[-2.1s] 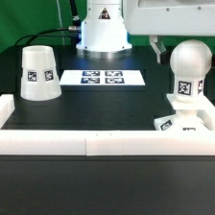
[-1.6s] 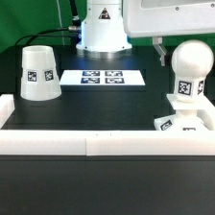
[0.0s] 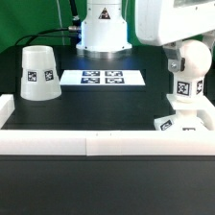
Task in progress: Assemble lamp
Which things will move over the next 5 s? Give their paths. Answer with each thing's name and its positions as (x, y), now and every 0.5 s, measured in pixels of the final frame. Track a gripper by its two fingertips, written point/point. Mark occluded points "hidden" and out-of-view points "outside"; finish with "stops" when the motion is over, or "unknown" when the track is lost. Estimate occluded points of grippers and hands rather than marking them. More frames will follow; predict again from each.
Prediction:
gripper: (179, 70)/(202, 61) (178, 69)/(204, 62) (172, 68)/(210, 64) (170, 66)/(211, 67) (174, 64)/(208, 69) (178, 64)/(209, 71) (171, 65)/outside (167, 69)/outside (175, 70)/outside (178, 72)/(209, 63) (181, 72)/(202, 62)

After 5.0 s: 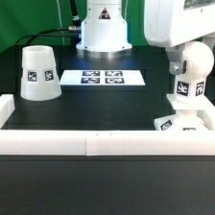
gripper: (181, 72)/(202, 62) (183, 71)/(201, 63) (178, 70)/(207, 64) (172, 68)/(211, 66) (172, 67)/(212, 68) (177, 65)/(211, 70) (178, 64)/(211, 72) (175, 65)/outside (172, 66)/outside (173, 69)/outside (176, 71)/(209, 63)

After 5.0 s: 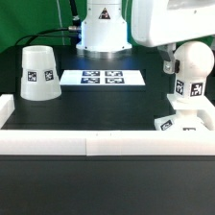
white lamp bulb: (192, 71) (192, 71) (191, 71) (190, 70) (190, 69) (181, 67) (179, 67) stops
white lamp base: (185, 119) (185, 119) (184, 119) (183, 118) (182, 115) (176, 114) stops
gripper: (176, 71)/(209, 63) (177, 72)/(202, 62) (179, 72)/(199, 63) (173, 71)/(202, 64) (171, 68)/(209, 65) (163, 67)/(207, 66) (158, 65)/(206, 64) (152, 36)/(200, 34) (150, 34)/(197, 32) (143, 38)/(187, 36) (108, 48)/(148, 48)

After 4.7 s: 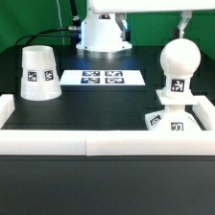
white lamp shade: (40, 74) (40, 74) (40, 74) (40, 74) (40, 74) (40, 74) (40, 74) (41, 74) (42, 74) (42, 72) (50, 69)
gripper: (132, 40)/(174, 39) (97, 50)/(138, 50) (98, 51)/(138, 50) (76, 44)/(112, 44) (62, 43)/(98, 43) (52, 44)/(86, 44) (42, 47)/(76, 47) (41, 55)/(74, 54) (46, 57)/(68, 57) (56, 57)/(58, 57) (62, 54)/(64, 54)

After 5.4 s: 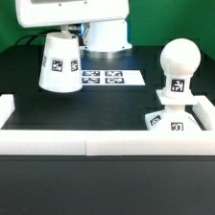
white lamp shade: (61, 63) (63, 63) (81, 53) (94, 44) (107, 35) (126, 24) (148, 14) (166, 5) (172, 7) (181, 18) (182, 40)
gripper: (76, 45)/(79, 45) (78, 45)/(80, 45) (97, 33)/(99, 33) (103, 28)/(106, 27) (121, 8)/(123, 8) (130, 5)/(133, 5) outside outside outside outside (205, 12)/(208, 11)

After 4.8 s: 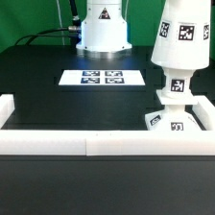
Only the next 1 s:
white lamp shade: (183, 34) (181, 50) (180, 67)
gripper: (205, 5)/(208, 5) (202, 24)/(205, 24) (201, 36)/(204, 36)

